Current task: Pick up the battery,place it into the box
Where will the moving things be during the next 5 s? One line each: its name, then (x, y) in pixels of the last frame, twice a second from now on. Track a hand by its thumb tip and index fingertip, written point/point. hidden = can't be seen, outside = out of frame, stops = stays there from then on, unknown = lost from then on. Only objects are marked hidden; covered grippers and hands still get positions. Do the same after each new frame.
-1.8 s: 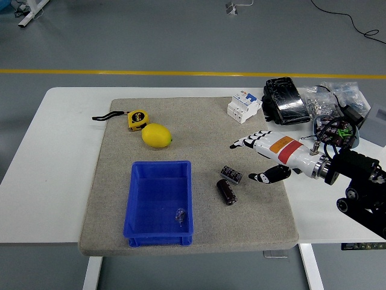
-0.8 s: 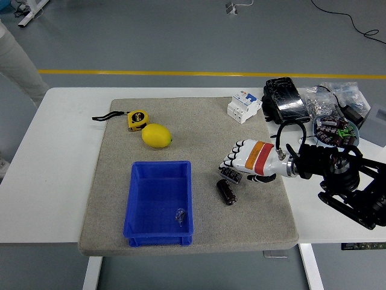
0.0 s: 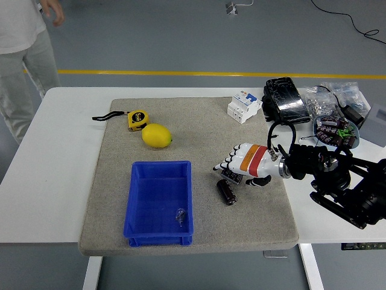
short black cylindrical battery: (232, 176) (233, 176) (234, 177) (235, 176) (232, 169) (206, 160) (169, 181) (169, 202) (163, 208) (166, 206) (169, 204)
white and black robot hand: (246, 182)/(213, 169) (247, 184)/(215, 170) (245, 185)/(219, 171) (244, 185)/(223, 172) (241, 178)/(220, 166) (215, 169)/(193, 156) (180, 187)/(150, 173) (191, 190)/(150, 163) (211, 193)/(176, 161) (234, 207)/(204, 176) (234, 209)/(208, 178)

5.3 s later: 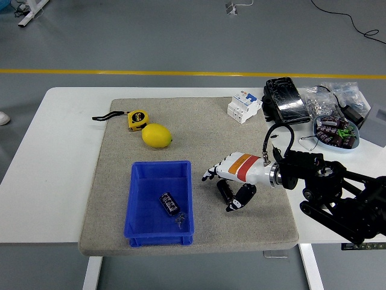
short black cylindrical battery: (169, 204) (169, 204) (169, 204) (169, 204) (169, 204) (169, 204) (169, 205) (159, 215) (146, 231) stops
long dark cylindrical battery: (227, 192) (227, 192) (227, 192) (226, 190) (223, 182) (204, 167) (174, 182) (176, 192) (173, 188) (173, 188) (179, 190)
white and black robot hand: (227, 210)/(203, 179) (229, 208)/(207, 179) (230, 206)/(209, 179) (229, 203)/(215, 181) (226, 196)/(214, 174) (208, 181)/(195, 158) (180, 194)/(161, 170) (188, 197)/(160, 164) (191, 171)/(170, 129) (192, 115)/(190, 64) (293, 43)/(274, 32)

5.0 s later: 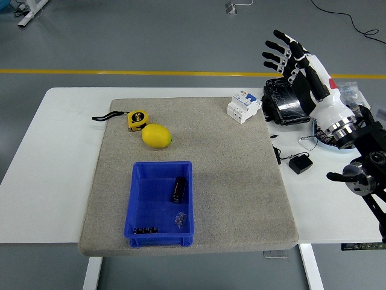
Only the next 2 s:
white and black robot hand: (293, 43)/(274, 32) (327, 68)/(303, 66) (338, 86)/(318, 81) (358, 88)/(338, 83) (367, 87)/(347, 83)

